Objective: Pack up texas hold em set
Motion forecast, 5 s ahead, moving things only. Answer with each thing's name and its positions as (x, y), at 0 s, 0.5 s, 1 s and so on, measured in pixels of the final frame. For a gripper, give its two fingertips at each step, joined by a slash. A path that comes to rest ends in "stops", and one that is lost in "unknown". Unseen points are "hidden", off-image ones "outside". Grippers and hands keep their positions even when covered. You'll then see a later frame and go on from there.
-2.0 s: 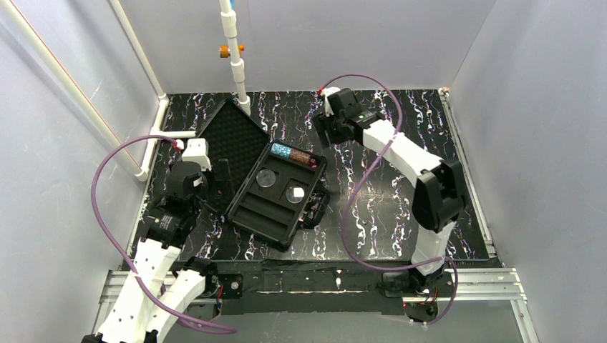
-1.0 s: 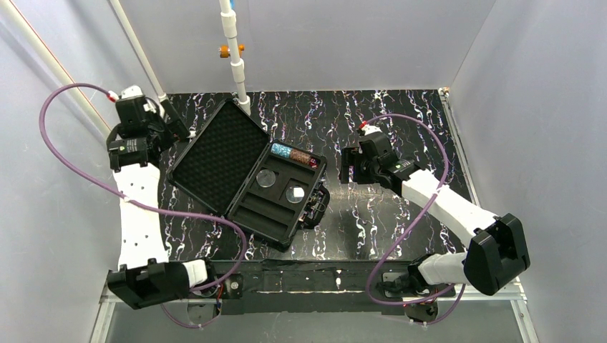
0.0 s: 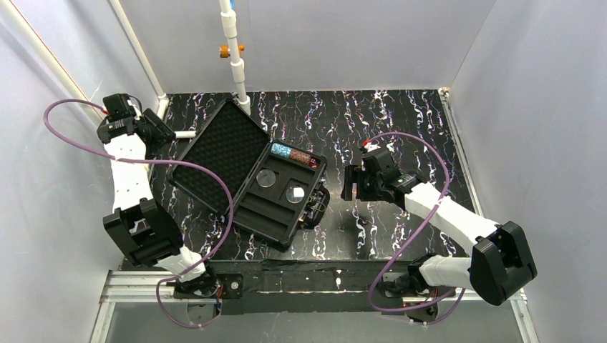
black poker set case: (250, 177) (250, 177) (250, 175) (260, 178) (270, 181) (278, 183) (283, 184) (288, 188) (289, 192) stops
robot's left gripper: (160, 150)/(172, 139) (171, 152)/(177, 146) (181, 157)/(187, 151) (195, 160)/(201, 155) (203, 157)/(209, 151) (221, 156)/(227, 151) (233, 166)/(239, 161) (242, 170)/(249, 166) (253, 173)/(260, 169) (257, 176)/(267, 172) (252, 178)/(264, 177)
robot's right gripper: (342, 194)/(365, 195) (340, 206)/(354, 206) (325, 213)/(338, 210) (323, 213)/(335, 210) (319, 206)/(332, 202) (318, 199)/(331, 195) (316, 193)/(323, 191) (309, 192)/(309, 192) (307, 192)/(307, 192) (324, 193)/(336, 188) (332, 189)/(356, 183)

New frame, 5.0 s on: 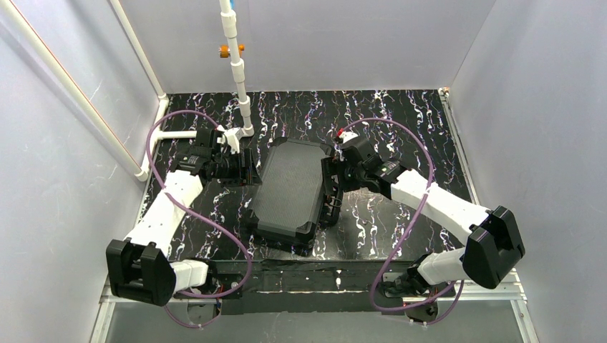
black poker set case: (290, 195) (290, 195) (288, 195) (280, 194) (274, 195) (274, 195) (274, 195) (274, 195) (274, 195) (270, 192) (265, 190)
robot's left gripper: (247, 181)/(261, 182) (241, 181)/(256, 182) (241, 182)/(255, 183) (239, 180)/(254, 182) (254, 181)/(265, 184) (282, 194)/(288, 197) (296, 201)/(296, 201) (302, 204)/(302, 204) (302, 212)/(302, 212) (292, 216)/(292, 216) (283, 217)/(283, 217)
robot's right gripper: (323, 187)/(348, 182) (313, 180)/(336, 181) (311, 183)/(327, 184) (295, 185)/(310, 184) (303, 188)/(324, 184) (334, 191)/(358, 188) (349, 201)/(371, 201) (346, 205)/(367, 205) (339, 209)/(351, 209) (334, 209)/(338, 209) (328, 207)/(331, 207)

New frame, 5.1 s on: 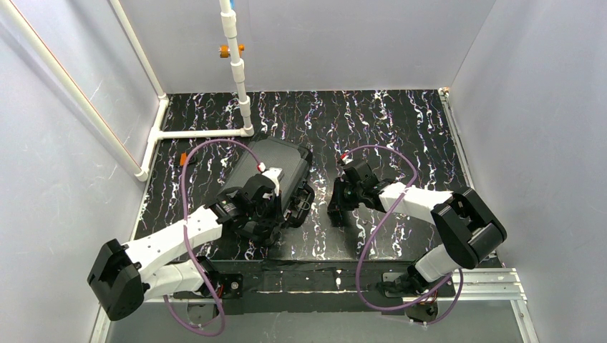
robot's left gripper: (284, 217)/(284, 217) (273, 209)/(273, 209) (270, 210)/(270, 210) (272, 210)/(272, 210) (273, 210)/(273, 210) (273, 210)/(273, 210) (273, 210)/(273, 210) (273, 210)/(273, 210) (273, 210)/(273, 210) (273, 210)/(273, 210) (269, 214)/(269, 214)
robot's right gripper: (329, 207)/(331, 207) (325, 208)/(328, 208) (319, 211)/(321, 211) (316, 210)/(318, 210) (311, 206)/(312, 206) (303, 201)/(304, 201) (296, 200)/(298, 200) (296, 201)/(297, 201) (297, 204)/(298, 203) (297, 204)/(298, 204) (300, 201)/(302, 201)

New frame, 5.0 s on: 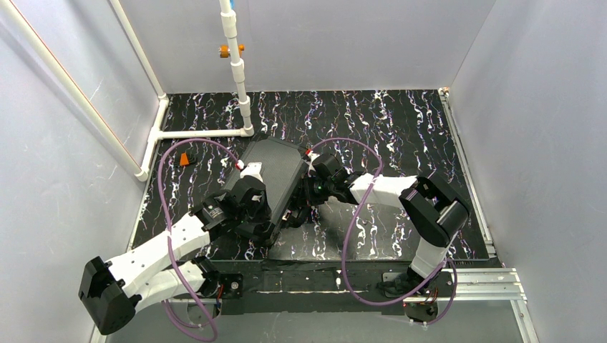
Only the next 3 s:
robot's left gripper: (272, 211)/(272, 211) (264, 217)/(264, 217) (250, 203)/(259, 205) (218, 188)/(248, 194) (192, 176)/(226, 179) (169, 177)/(202, 172) (172, 181)/(203, 173)
robot's right gripper: (298, 203)/(299, 203) (302, 193)/(304, 192) (303, 184)/(314, 181) (309, 167)/(334, 160) (325, 161)/(352, 156) (341, 154)/(371, 152) (360, 156)/(391, 158)

